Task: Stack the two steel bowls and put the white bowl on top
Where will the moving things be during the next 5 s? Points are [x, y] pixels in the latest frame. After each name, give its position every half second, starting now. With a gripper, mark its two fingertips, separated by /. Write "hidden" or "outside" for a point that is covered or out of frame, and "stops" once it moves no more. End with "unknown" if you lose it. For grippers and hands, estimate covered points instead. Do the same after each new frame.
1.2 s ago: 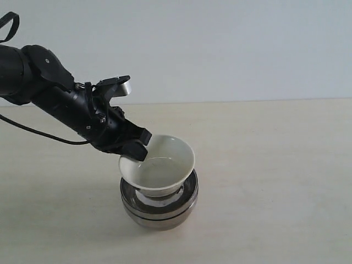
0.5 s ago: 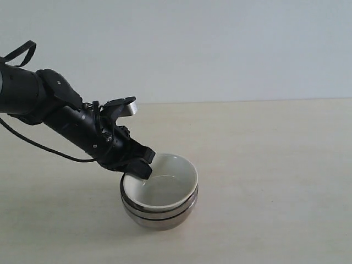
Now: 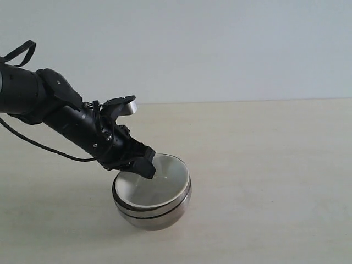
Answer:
robot's left gripper: [142, 174]/[155, 176] [140, 152]/[154, 154] [134, 155]/[148, 158] [134, 153]/[148, 157] [119, 144]/[125, 144] [114, 129]/[115, 129] [93, 173]/[94, 173] [71, 251]/[72, 253] [54, 263]/outside outside [22, 240]/[23, 243]

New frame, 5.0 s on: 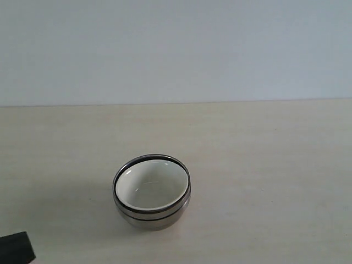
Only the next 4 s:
robot's left gripper: [22, 240]/[23, 243] outside outside outside outside outside outside outside outside

